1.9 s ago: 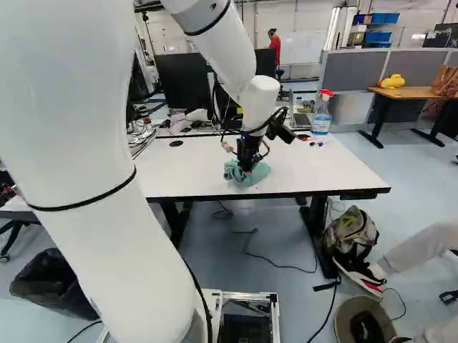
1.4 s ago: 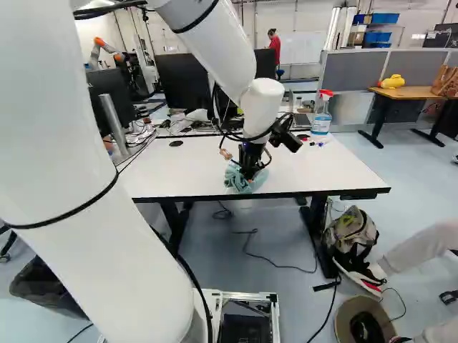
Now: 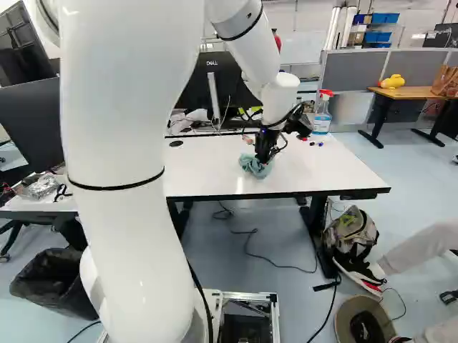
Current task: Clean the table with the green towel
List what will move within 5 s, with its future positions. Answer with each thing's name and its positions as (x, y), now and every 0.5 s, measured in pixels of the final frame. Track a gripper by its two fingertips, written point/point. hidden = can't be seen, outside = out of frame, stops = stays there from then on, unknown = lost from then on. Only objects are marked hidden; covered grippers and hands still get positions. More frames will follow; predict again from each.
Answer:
green towel: (256, 165) (252, 164) (248, 163) (243, 168) (242, 174) (247, 177) (249, 177) (248, 171) (237, 165) (226, 165) (218, 165)
robot's right gripper: (261, 168)/(263, 170) (256, 163)/(258, 165) (246, 165)/(248, 167) (242, 171)/(244, 173) (242, 178)/(244, 181) (252, 183)/(254, 186) (259, 184)/(261, 187) (252, 172)/(254, 175) (239, 163)/(241, 166) (226, 163)/(229, 165) (214, 163)/(216, 165)

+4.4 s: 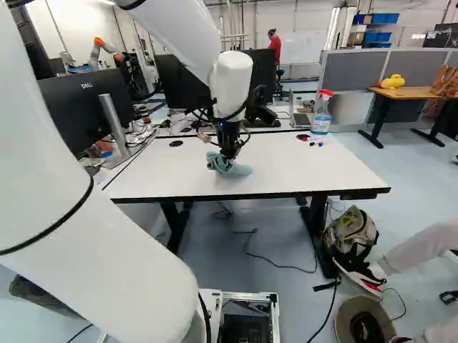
green towel: (228, 165) (220, 165) (212, 164) (213, 162) (225, 157) (238, 156) (248, 156) (254, 159) (255, 165) (256, 170) (256, 172)
robot's right gripper: (229, 163)/(231, 165) (216, 163)/(219, 165) (211, 163)/(213, 165) (215, 159)/(217, 161) (227, 153)/(229, 155) (240, 153)/(242, 155) (253, 152)/(256, 155) (256, 156)/(258, 159) (256, 164)/(258, 167) (255, 172)/(257, 174) (254, 174)/(256, 176)

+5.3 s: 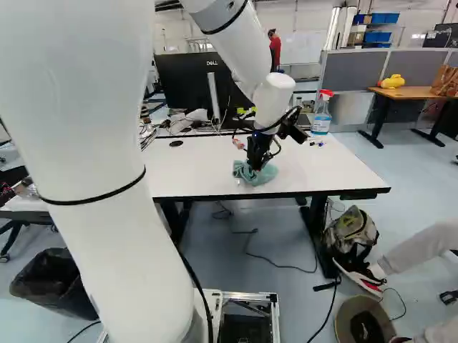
green towel: (255, 172) (255, 173) (255, 173) (254, 175) (254, 179) (260, 178) (269, 174) (271, 168) (270, 164) (261, 163) (254, 167)
robot's right gripper: (253, 175)/(255, 177) (252, 175)/(254, 178) (252, 177)/(254, 180) (251, 179)/(253, 182) (252, 186)/(254, 189) (265, 186)/(266, 189) (271, 180)/(273, 183) (273, 172)/(274, 175) (268, 166)/(270, 168) (257, 166)/(258, 168) (250, 171)/(252, 173)

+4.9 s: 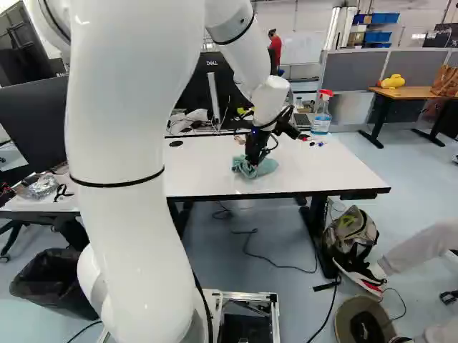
green towel: (255, 166) (254, 170) (259, 174) (268, 173) (273, 168) (271, 164) (262, 165) (258, 169) (257, 173) (258, 170) (259, 168)
robot's right gripper: (251, 170)/(253, 172) (252, 177)/(254, 179) (263, 181)/(265, 184) (275, 179)/(277, 182) (277, 172)/(279, 175) (269, 167)/(271, 169) (258, 168)/(260, 170) (255, 175)/(257, 177) (256, 179)/(258, 181) (257, 172)/(259, 175) (259, 169)/(261, 171)

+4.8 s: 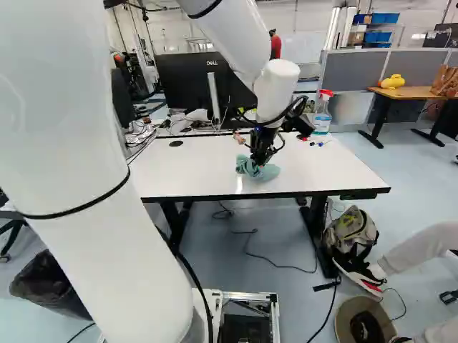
green towel: (257, 168) (262, 167) (272, 162) (281, 156) (287, 146) (288, 137) (280, 130) (269, 124) (257, 119) (248, 116) (240, 114)
robot's right gripper: (257, 169)/(259, 172) (264, 167)/(267, 169) (275, 161)/(277, 164) (285, 153)/(287, 155) (291, 142)/(293, 144) (292, 131)/(294, 133) (282, 125)/(285, 126) (271, 118)/(274, 118) (261, 111)/(264, 111) (251, 110)/(254, 109) (243, 109)/(246, 109)

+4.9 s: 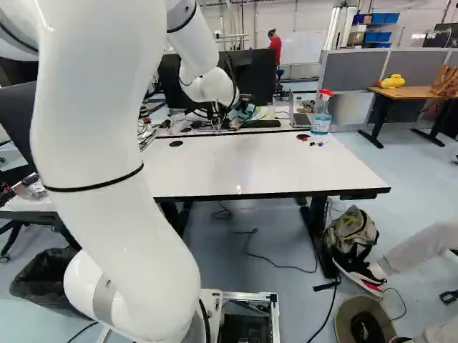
green towel: (241, 114) (233, 114) (225, 114) (217, 114) (206, 114) (195, 114) (189, 114) (193, 134) (197, 148) stops
robot's right gripper: (245, 109)/(248, 109) (237, 109)/(240, 109) (228, 109)/(231, 110) (218, 110)/(221, 110) (208, 110)/(211, 110) (198, 111)/(201, 111) (192, 111)/(195, 111) (187, 111)/(200, 112) (180, 110)/(206, 111) (181, 110)/(208, 112) (188, 111)/(215, 113)

